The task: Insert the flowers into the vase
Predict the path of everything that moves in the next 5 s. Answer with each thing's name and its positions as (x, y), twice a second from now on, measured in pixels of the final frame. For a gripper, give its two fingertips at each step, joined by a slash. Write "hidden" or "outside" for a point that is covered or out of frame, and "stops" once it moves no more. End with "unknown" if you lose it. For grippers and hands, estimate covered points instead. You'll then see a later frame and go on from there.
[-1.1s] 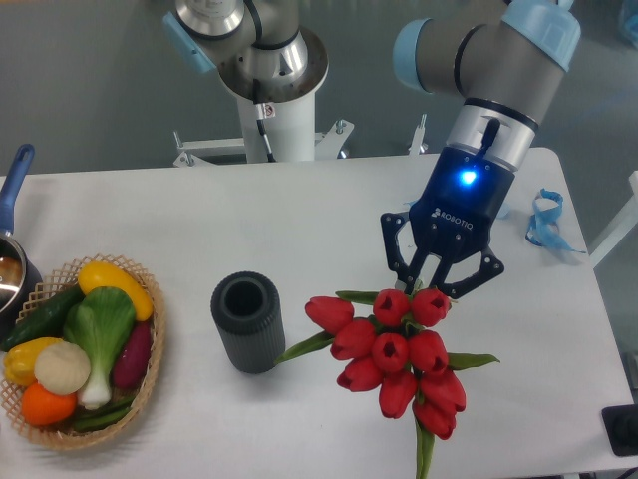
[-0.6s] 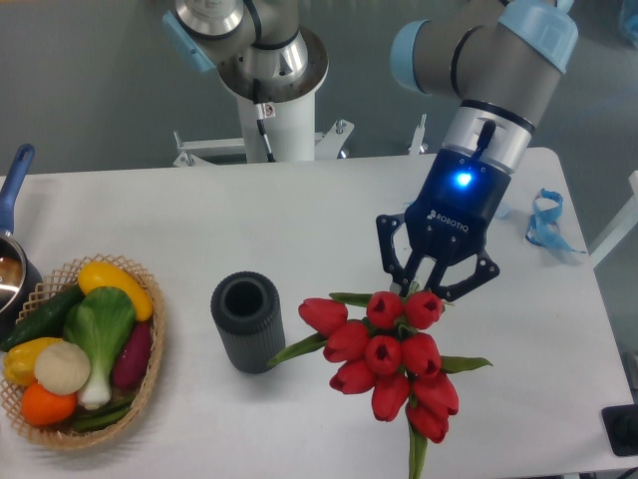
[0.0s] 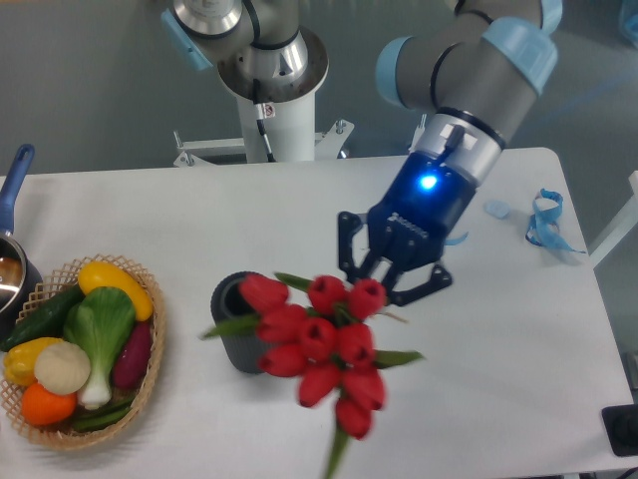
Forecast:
red tulip bouquet: (327, 341) (231, 245) (208, 215) (204, 217) (216, 246) (227, 272) (223, 275) (221, 283) (225, 294) (221, 297) (218, 291)
gripper: (354, 329)/(349, 326) (255, 269)/(251, 265) (220, 220)/(217, 217) (215, 237)/(212, 233) (226, 259)/(224, 255) (238, 283)/(235, 280) (231, 282)/(228, 278) (234, 294)/(227, 284) (263, 312)/(227, 265) (283, 312)/(243, 266) (349, 276)/(302, 242)

